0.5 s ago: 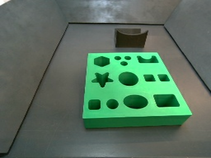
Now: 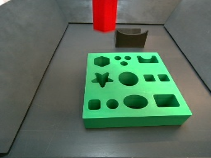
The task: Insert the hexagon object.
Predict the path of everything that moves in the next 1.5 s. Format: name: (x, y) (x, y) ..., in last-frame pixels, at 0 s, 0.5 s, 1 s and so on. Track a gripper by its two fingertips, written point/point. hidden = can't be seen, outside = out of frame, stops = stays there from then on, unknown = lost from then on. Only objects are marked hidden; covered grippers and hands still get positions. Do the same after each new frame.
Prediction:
red hexagonal peg: (105, 8) (103, 23) (94, 43) (103, 50)
robot gripper: outside (90, 19)/(115, 20) (83, 40)/(104, 40) (93, 45)/(113, 46)

